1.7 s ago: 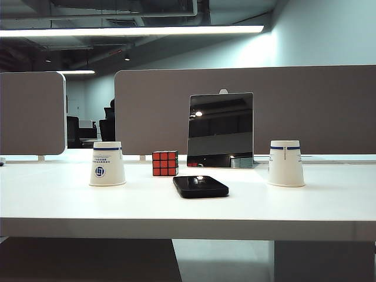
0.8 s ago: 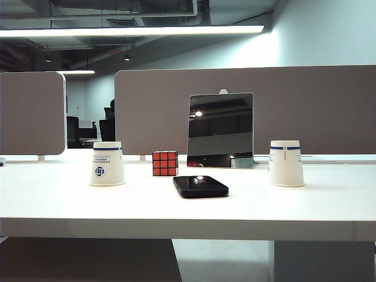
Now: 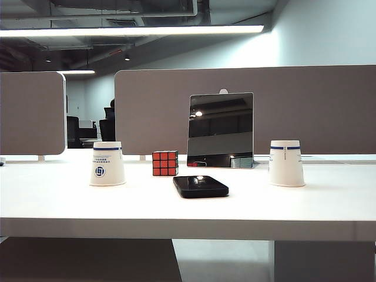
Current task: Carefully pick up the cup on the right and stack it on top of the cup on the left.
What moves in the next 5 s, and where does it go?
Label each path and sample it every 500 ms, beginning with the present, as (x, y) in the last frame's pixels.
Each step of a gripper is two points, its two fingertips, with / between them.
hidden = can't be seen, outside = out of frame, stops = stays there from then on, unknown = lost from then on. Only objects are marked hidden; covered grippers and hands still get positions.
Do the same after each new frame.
robot's right gripper: outside outside outside (340, 4)/(356, 10) (297, 77)/(335, 85) (290, 102)/(324, 106) (279, 126)/(311, 128) (274, 132)/(305, 132) (270, 136)/(301, 136) (268, 147)/(298, 147) (271, 141)/(295, 141)

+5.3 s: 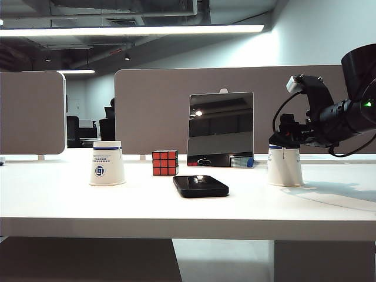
white paper cup with blue stripe: (284, 163) (284, 163) (284, 163) (284, 163) (218, 106) (146, 90) (114, 106) (111, 112) (115, 119) (111, 120) (112, 150)
robot's right gripper: (272, 141)/(294, 141) (273, 141)/(293, 141) (273, 141)/(293, 141) (273, 141)/(292, 141) (245, 101)/(263, 105) (132, 67)/(150, 72) (101, 84)/(121, 89) (97, 95)/(118, 98) (106, 98)/(126, 100) (94, 96)/(116, 99) (101, 128)/(123, 130)

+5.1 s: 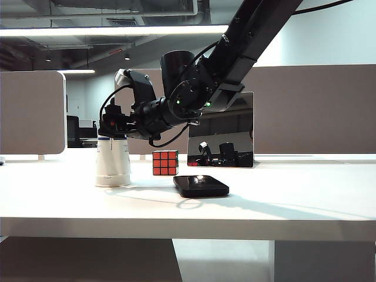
robot's right gripper: (100, 131)/(122, 133) (93, 129)/(124, 132) (113, 92)/(141, 98) (207, 70)/(224, 77) (224, 90)/(224, 90) (240, 46)/(240, 46) outside outside outside outside outside

